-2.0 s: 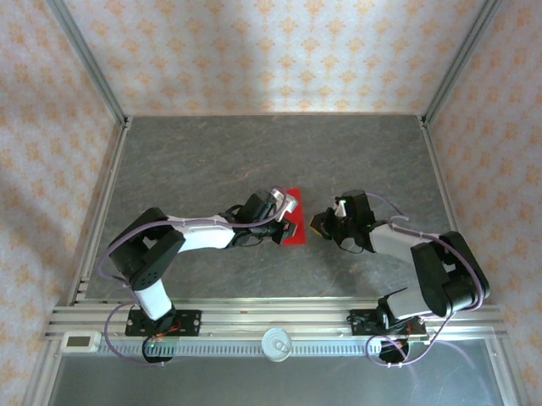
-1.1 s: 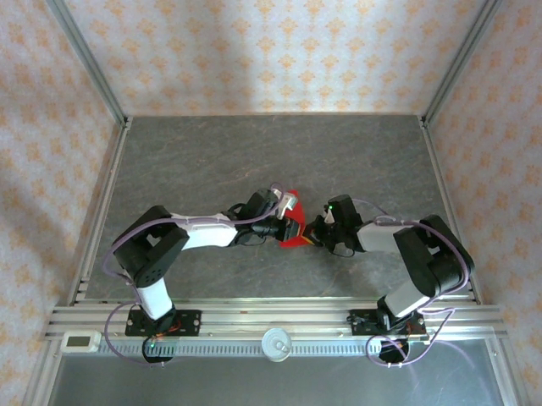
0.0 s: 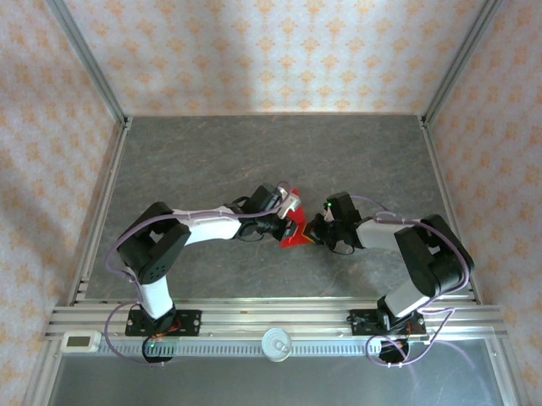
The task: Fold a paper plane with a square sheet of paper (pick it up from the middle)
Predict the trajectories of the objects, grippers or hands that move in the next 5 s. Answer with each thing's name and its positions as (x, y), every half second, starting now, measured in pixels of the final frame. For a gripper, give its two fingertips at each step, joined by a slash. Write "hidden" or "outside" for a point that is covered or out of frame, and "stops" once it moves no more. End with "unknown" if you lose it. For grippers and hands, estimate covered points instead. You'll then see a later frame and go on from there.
robot's left gripper: (295, 229)/(295, 229) (291, 226)/(291, 226) (287, 226)/(288, 227) (288, 230)/(289, 231) (287, 237)/(288, 237) (287, 236)/(287, 236) stops
robot's right gripper: (304, 234)/(304, 234) (304, 234)/(304, 234) (304, 234)/(304, 234) (306, 232)/(306, 233) (304, 234)/(305, 234) (303, 240)/(303, 240) (303, 240)/(303, 240) (303, 240)/(303, 240) (302, 240)/(303, 240) (297, 242)/(297, 242) (299, 244)/(299, 244)

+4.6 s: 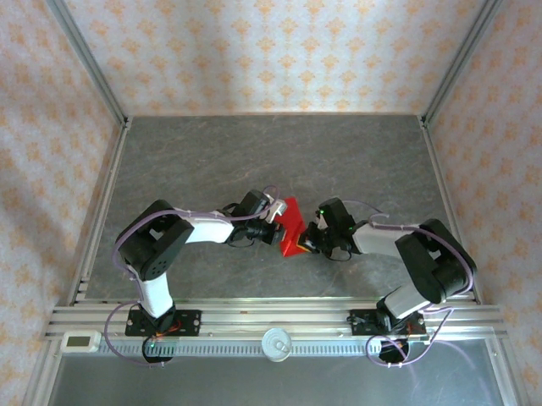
robot's right gripper: (298, 244)/(298, 244) (299, 244)/(299, 244) (299, 244)/(299, 244) (299, 244)/(299, 244) (297, 240)/(298, 240) (291, 231)/(291, 231) (291, 233)/(291, 234) (295, 231)/(295, 231) (302, 228)/(302, 229) (303, 221)/(303, 222) (309, 222)/(309, 222)

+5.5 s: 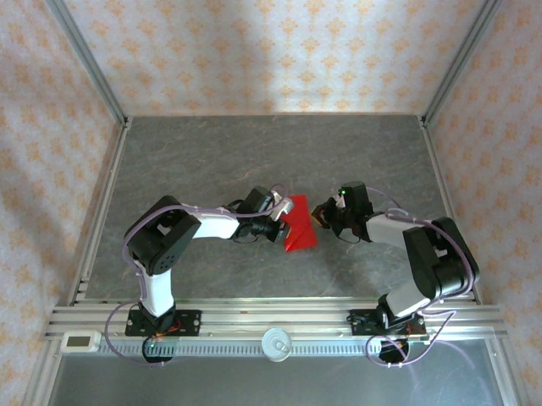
robot's left gripper: (288, 232)/(288, 232) (288, 232)/(288, 232) (288, 232)/(288, 232) (288, 231)/(288, 232) (278, 222)/(288, 227) (292, 234)/(293, 234) (294, 243)/(295, 243) (294, 245)/(295, 245) (290, 249)/(291, 249) (284, 253)/(285, 253) (295, 237)/(295, 237)
robot's right gripper: (311, 215)/(312, 215) (302, 229)/(302, 229) (299, 225)/(299, 225) (298, 232)/(298, 232) stops

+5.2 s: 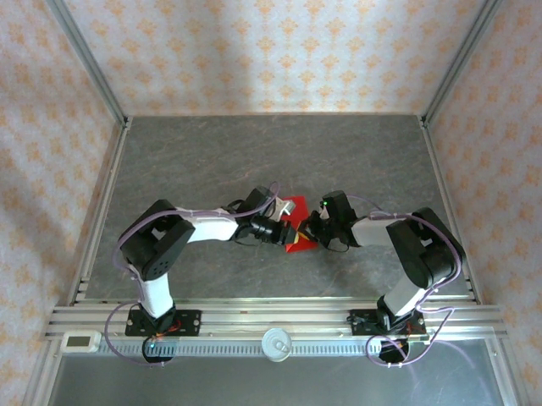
robot's left gripper: (297, 239)/(297, 239) (299, 243)/(299, 243) (295, 247)/(295, 247) (290, 253)/(291, 253) (287, 252)/(287, 252) (293, 246)/(293, 246) (291, 250)/(291, 250) stops

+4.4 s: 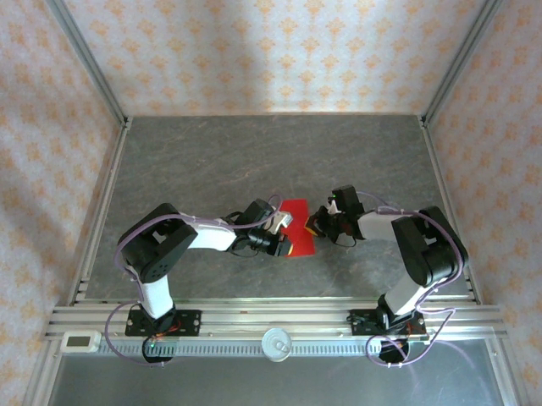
robot's right gripper: (306, 227)/(306, 227) (301, 225)/(301, 225) (297, 232)/(297, 232) (297, 232)/(298, 232) (298, 232)/(298, 232) (298, 232)/(298, 232) (298, 231)/(299, 231) (299, 230)/(299, 230) (292, 243)/(292, 243) (299, 234)/(299, 234) (295, 236)/(295, 236)

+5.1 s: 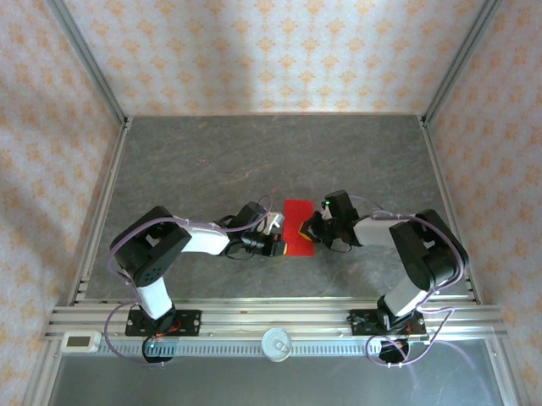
red folded paper: (298, 228) (298, 228) (298, 228) (298, 228) (298, 228) (298, 226) (297, 225) (296, 226) (296, 225) (304, 219) (323, 207)
robot's left gripper: (285, 250)/(285, 250) (285, 250)/(285, 250) (284, 249)/(285, 249) (292, 226)/(292, 226) (288, 233)/(288, 233) (288, 233)/(288, 233) (288, 233)/(289, 233) (288, 234)/(289, 234) (288, 234)/(288, 234) (281, 214)/(289, 215) (234, 203)/(249, 201)
robot's right gripper: (300, 232)/(300, 232) (311, 223)/(311, 223) (314, 223)/(316, 226) (309, 239)/(316, 245) (304, 247)/(311, 254) (300, 243)/(308, 250) (302, 227)/(309, 235) (304, 222)/(307, 225) (304, 225)/(305, 226) (311, 213)/(312, 213) (331, 199)/(332, 199)

